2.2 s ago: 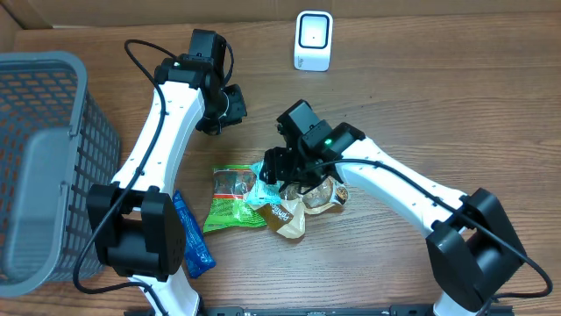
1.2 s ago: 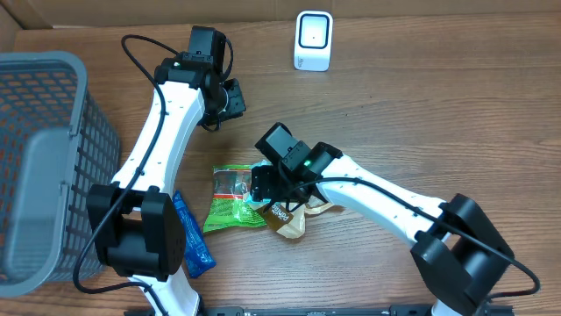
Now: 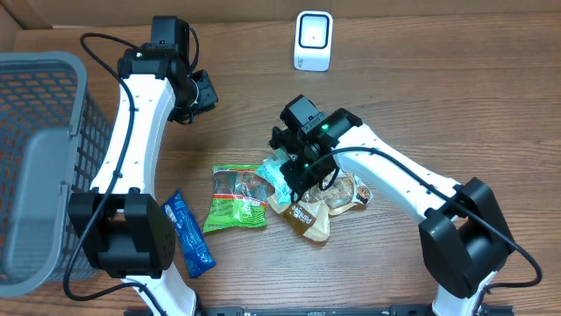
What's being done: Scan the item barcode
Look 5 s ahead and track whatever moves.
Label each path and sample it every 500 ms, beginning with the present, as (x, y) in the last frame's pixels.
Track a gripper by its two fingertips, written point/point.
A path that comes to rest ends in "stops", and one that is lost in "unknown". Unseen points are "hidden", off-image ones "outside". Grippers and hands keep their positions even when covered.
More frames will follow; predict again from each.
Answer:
light teal packet: (276, 176) (276, 145) (290, 127) (292, 127) (291, 128) (290, 130) (290, 133) (290, 133) (288, 131) (286, 126) (286, 120)
robot's right gripper: (293, 184)/(294, 183) (279, 146)/(279, 146) (303, 136)/(322, 117) (297, 134)/(319, 144) (288, 141)/(296, 146) (304, 139)/(310, 141) (305, 114)/(332, 119) (288, 131)/(314, 132) (288, 128)/(308, 131) (299, 132)/(301, 133) (302, 141)/(303, 141)

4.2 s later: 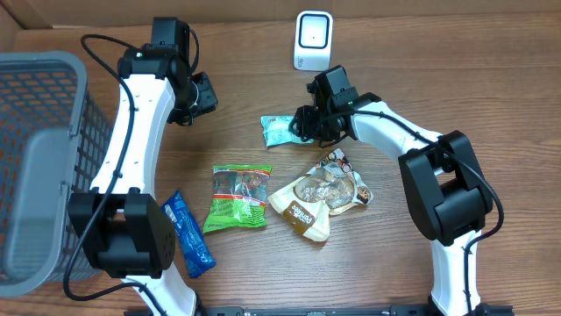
light teal packet: (287, 130) (286, 124) (286, 118) (293, 108) (312, 90) (327, 56) (329, 30) (326, 23) stops
robot's left gripper: (195, 113)/(208, 107) (196, 116)/(209, 111) (196, 116)/(209, 110) (189, 120)/(216, 108) (183, 122)/(222, 106) (183, 124)/(222, 108) (182, 113)/(224, 103) (181, 104)/(223, 94) stops
robot's right gripper: (294, 130)/(306, 132) (300, 135)/(301, 136) (301, 128)/(302, 128) (313, 99)/(313, 98) (334, 87)/(334, 86) (351, 56)/(352, 55) (353, 23)/(353, 23) (350, 4)/(350, 3) (334, 11)/(334, 11) (330, 23)/(330, 23) (331, 16)/(331, 16)

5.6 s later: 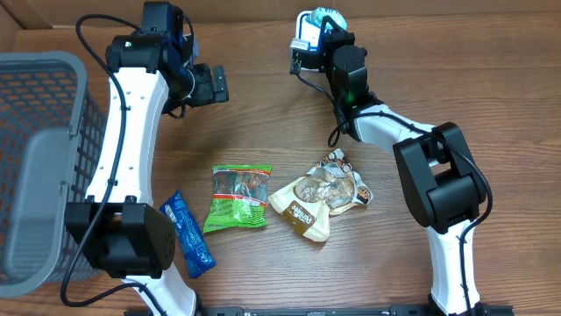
light teal packet: (328, 22) (323, 25) (296, 52) (333, 99) (418, 127) (459, 150) (462, 159) stops
beige and brown snack pouch: (321, 194) (321, 194) (321, 194) (321, 194) (321, 194) (321, 194) (321, 194) (325, 194) (333, 195) (339, 194) (342, 191)
robot's right gripper: (329, 22)/(329, 22) (322, 28)/(322, 28) (299, 58)/(299, 58) (340, 107)/(341, 107) (459, 128)/(459, 128) (476, 151)/(481, 156) (452, 150)/(477, 171) (375, 150)/(401, 166) (334, 204)/(351, 205) (354, 177)/(373, 176) (349, 143)/(379, 140)

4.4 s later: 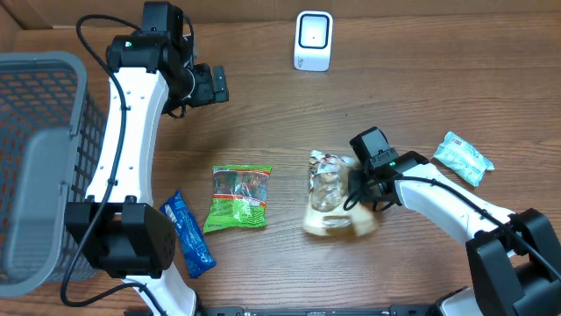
beige and brown snack pouch: (338, 195) (342, 191) (345, 188) (347, 186) (346, 186) (346, 166) (347, 140) (344, 119) (351, 59) (353, 27) (350, 26)
robot's right gripper: (354, 189)/(372, 189) (351, 152)/(379, 149) (332, 176)/(365, 166) (336, 185)/(354, 179) (339, 189)/(343, 188) (334, 129)/(338, 127) (341, 121)/(346, 118) (340, 109)/(344, 107) (348, 38)/(355, 37) (357, 12)/(362, 10) (349, 25)/(352, 22)

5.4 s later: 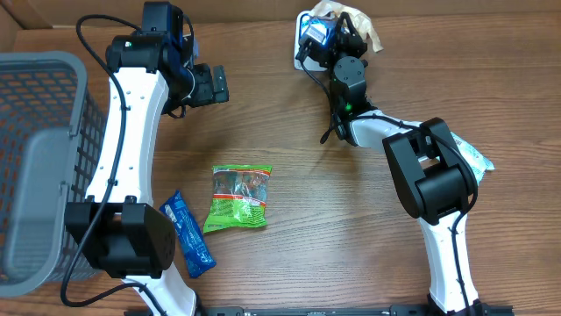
beige and brown snack pouch: (344, 27) (333, 29) (321, 41) (306, 61) (350, 86) (400, 104) (440, 113) (465, 111) stops
robot's right gripper: (342, 21)/(344, 18) (332, 21)/(334, 18) (320, 29)/(321, 26) (308, 56)/(311, 52) (315, 102)/(320, 101) (439, 99)/(443, 102) (479, 120)/(484, 125) (463, 118)/(476, 134) (413, 107)/(428, 117) (295, 147)/(309, 150) (255, 189)/(272, 191)

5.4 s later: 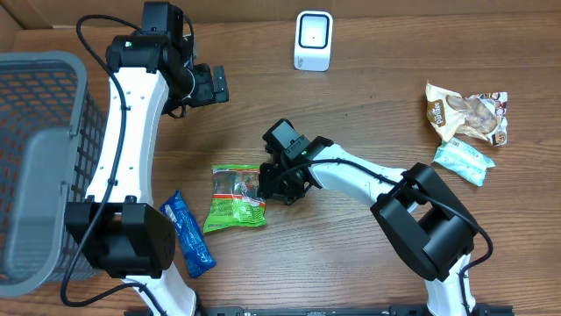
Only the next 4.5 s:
green snack bag: (238, 197) (236, 197) (240, 195) (264, 187) (299, 177) (299, 178) (294, 177) (299, 170) (316, 159) (321, 157)
robot's right gripper: (260, 195)/(265, 195) (247, 192)/(270, 195) (247, 197)/(252, 197) (281, 182)/(282, 181) (321, 162)/(349, 145) (302, 159)/(334, 158) (289, 184)/(321, 189) (298, 188)/(299, 188) (330, 168)/(332, 167) (330, 155)/(359, 142)

